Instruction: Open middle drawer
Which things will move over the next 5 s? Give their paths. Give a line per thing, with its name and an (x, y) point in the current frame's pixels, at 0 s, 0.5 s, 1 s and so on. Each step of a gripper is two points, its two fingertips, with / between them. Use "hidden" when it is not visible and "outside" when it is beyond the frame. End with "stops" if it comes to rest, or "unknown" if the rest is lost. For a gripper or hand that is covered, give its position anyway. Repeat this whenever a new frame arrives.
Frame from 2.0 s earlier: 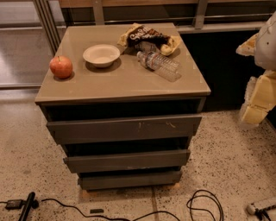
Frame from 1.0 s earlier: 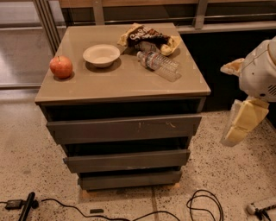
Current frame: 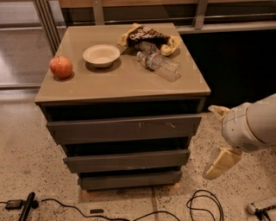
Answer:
robot gripper: (209, 108)/(205, 177) (201, 116)/(196, 182) (198, 119)/(194, 184) (192, 128)/(187, 188) (188, 134)/(182, 192) (183, 138)/(177, 194) (179, 139)/(176, 192) (175, 142)/(173, 193) (171, 145)/(170, 195) (167, 146)/(166, 193) (161, 144)/(160, 187)

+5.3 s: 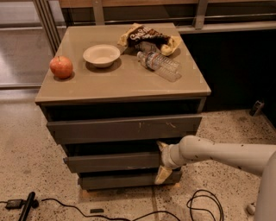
grey wooden drawer: (127, 155) (127, 155) (127, 155) (127, 156) (127, 157) (127, 159) (126, 161) (127, 162) stops
robot gripper: (157, 142)/(156, 183) (159, 144)/(157, 184) (159, 145)/(156, 182) (158, 148)/(156, 175) (158, 150)/(156, 164) (158, 153)/(156, 166) (157, 156)/(156, 169) (158, 158)/(157, 171) (158, 159)/(157, 172) (158, 160)/(157, 176) (160, 156)/(158, 185)

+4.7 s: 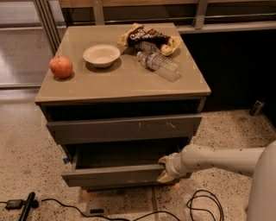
grey wooden drawer: (127, 164) (127, 164) (127, 164) (127, 166) (126, 168) (126, 168) (126, 168) (126, 168) (126, 168) (126, 169) (126, 171)
robot gripper: (158, 161)/(157, 180) (161, 154)/(159, 187) (162, 157)/(160, 184) (163, 165)/(162, 179) (165, 170)/(164, 181) (165, 170)/(164, 181) (164, 170)/(163, 181) (164, 168)/(163, 185) (164, 166)/(163, 188) (165, 171)/(164, 181) (167, 175)/(166, 184)

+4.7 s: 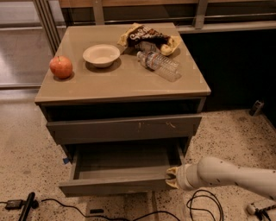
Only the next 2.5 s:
robot gripper: (166, 171)/(166, 181) (167, 176)/(167, 186) (169, 180)/(169, 189) (169, 179)/(168, 189) (169, 179)/(168, 189) (170, 175)/(168, 197)

